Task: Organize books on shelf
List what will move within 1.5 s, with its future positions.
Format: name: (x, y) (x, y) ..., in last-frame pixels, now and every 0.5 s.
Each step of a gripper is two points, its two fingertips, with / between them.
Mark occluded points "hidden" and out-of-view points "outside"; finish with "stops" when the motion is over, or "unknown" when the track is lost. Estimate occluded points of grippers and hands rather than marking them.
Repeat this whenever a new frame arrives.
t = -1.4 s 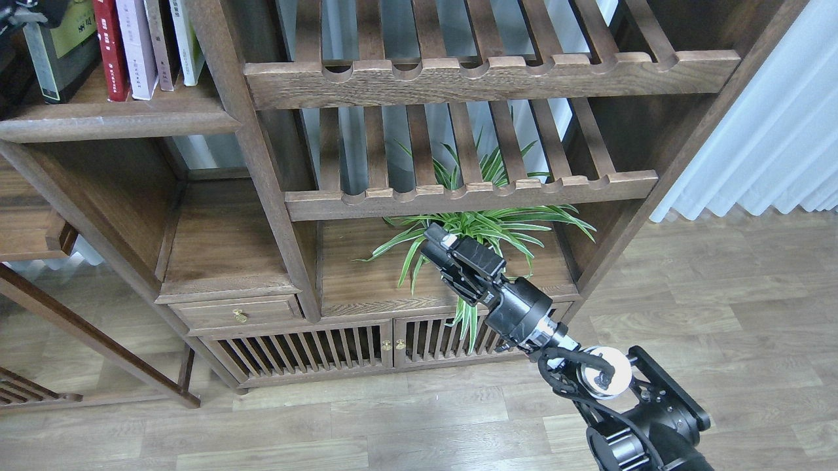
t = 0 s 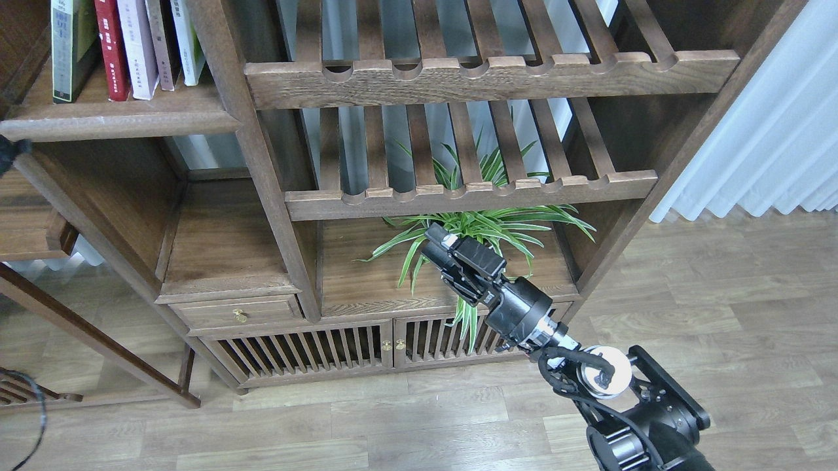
robot's left gripper: outside outside (264, 6)/(336, 60) (305, 140)/(363, 188)

